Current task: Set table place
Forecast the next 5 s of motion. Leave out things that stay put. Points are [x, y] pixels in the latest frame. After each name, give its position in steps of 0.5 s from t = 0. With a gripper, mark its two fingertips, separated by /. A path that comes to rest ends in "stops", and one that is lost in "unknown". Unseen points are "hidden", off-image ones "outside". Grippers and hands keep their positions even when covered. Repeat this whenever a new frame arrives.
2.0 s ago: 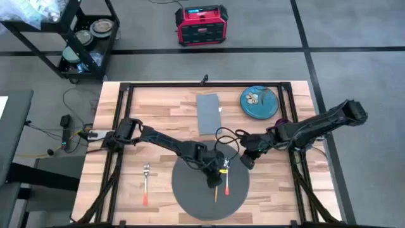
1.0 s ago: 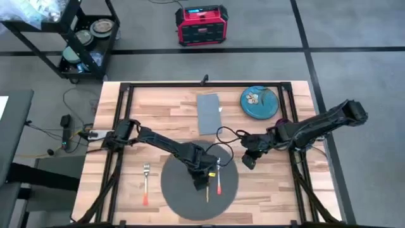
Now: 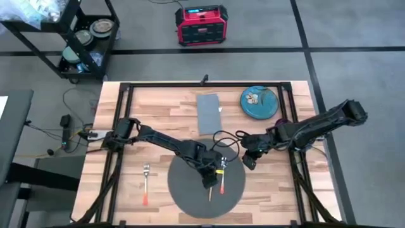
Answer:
wooden chopstick: [212, 178] [212, 178] [212, 178] [211, 177] [211, 176] [211, 175] [212, 176] [216, 177] [220, 178] stops
left gripper: [213, 177]/[209, 178] [213, 179]/[208, 180] [213, 181]/[209, 181] [213, 182]/[209, 182] [213, 181]/[209, 181] [213, 180]/[209, 180] [213, 180]/[210, 180] [216, 181]/[212, 181] [217, 176]/[209, 177] [208, 154]/[201, 155] [200, 132]/[194, 133]
right gripper: [247, 163]/[251, 167] [247, 163]/[252, 167] [245, 155]/[249, 159] [242, 146]/[247, 150] [242, 146]/[247, 150] [242, 146]/[247, 150] [242, 146]/[247, 150] [242, 146]/[247, 149] [244, 144]/[249, 148] [256, 137]/[262, 141] [269, 131]/[274, 135]

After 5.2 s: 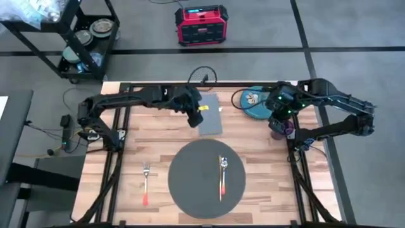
orange-handled fork: [146, 184] [146, 184] [146, 184] [146, 184] [146, 184] [146, 184] [146, 184] [147, 184] [155, 174] [172, 149] [190, 130]
left gripper: [196, 123]/[191, 125] [195, 115]/[190, 117] [199, 122]/[193, 124] [201, 136]/[194, 137] [190, 136]/[184, 139] [170, 153]/[162, 158] [156, 171]/[148, 175] [151, 178]/[145, 181] [157, 170]/[153, 171] [174, 147]/[171, 148] [192, 127]/[188, 128]
right gripper: [273, 129]/[279, 132] [252, 125]/[257, 129] [245, 120]/[250, 124] [245, 116]/[250, 120] [246, 115]/[251, 119] [247, 116]/[252, 120] [248, 117]/[253, 121] [248, 117]/[253, 121] [248, 116]/[253, 120] [248, 113]/[253, 117] [248, 111]/[254, 114]

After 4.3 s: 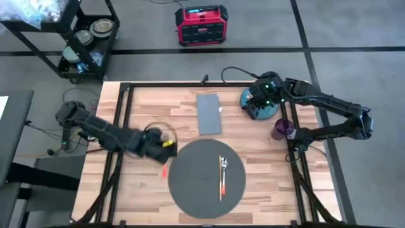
orange-handled fork: [165, 156] [183, 138] [200, 119] [207, 113] [208, 112] [208, 112] [210, 112] [211, 112] [211, 112] [211, 113] [208, 113]
left gripper: [167, 155]/[164, 156] [185, 135]/[181, 136] [202, 114]/[198, 116] [209, 107]/[205, 108] [210, 106]/[206, 108] [210, 106]/[205, 108] [211, 109]/[205, 112] [208, 116]/[202, 120] [203, 120]/[199, 123] [208, 127]/[204, 130] [204, 129]/[200, 131]
right gripper: [248, 114]/[253, 118] [248, 112]/[253, 115] [249, 109]/[254, 113] [249, 108]/[254, 112] [248, 108]/[253, 111] [248, 108]/[253, 111] [248, 108]/[253, 111] [248, 108]/[253, 111] [249, 106]/[254, 110] stops

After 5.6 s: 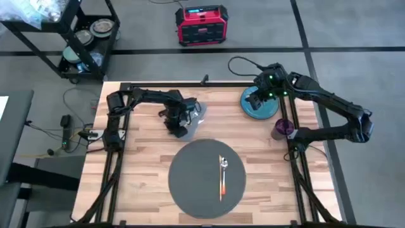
orange-handled fork: [189, 120] [172, 132] [166, 140] [165, 139] [165, 139] [165, 140] [161, 160] [162, 177] [159, 181] stops
folded gray napkin: [189, 122] [173, 133] [168, 142] [167, 141] [167, 140] [166, 141] [161, 161] [161, 179] [159, 181] stops
left gripper: [183, 132]/[179, 134] [168, 145]/[164, 146] [163, 158]/[159, 160] [167, 153]/[163, 155] [170, 148]/[166, 149] [171, 145]/[167, 148] [165, 164]/[161, 167] [162, 179]/[158, 182] [162, 171]/[158, 174] [186, 125]/[183, 128] [212, 106]/[210, 109]

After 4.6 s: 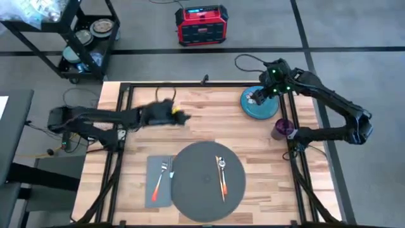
teal plate with flower: [259, 103] [259, 103] [259, 103] [259, 103] [259, 103] [247, 109] [247, 109] [239, 112] [228, 117] [221, 120] [216, 122]
left gripper: [191, 116]/[189, 118] [218, 104]/[215, 106] [228, 101]/[225, 104] [214, 112]/[209, 116] [201, 125]/[196, 129] [192, 127]/[187, 130] stops
right gripper: [254, 100]/[259, 104] [253, 98]/[257, 102] [251, 97]/[254, 102] [246, 99]/[250, 104] [239, 105]/[242, 110] [227, 111]/[231, 116] [227, 106]/[231, 111] [222, 109]/[226, 114] [216, 113]/[220, 118] stops

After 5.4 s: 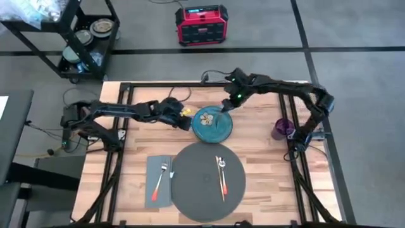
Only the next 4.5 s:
right gripper: [220, 111]/[224, 112] [227, 115]/[230, 116] [229, 116]/[233, 117] [230, 115]/[233, 117] [228, 118]/[232, 121] stops

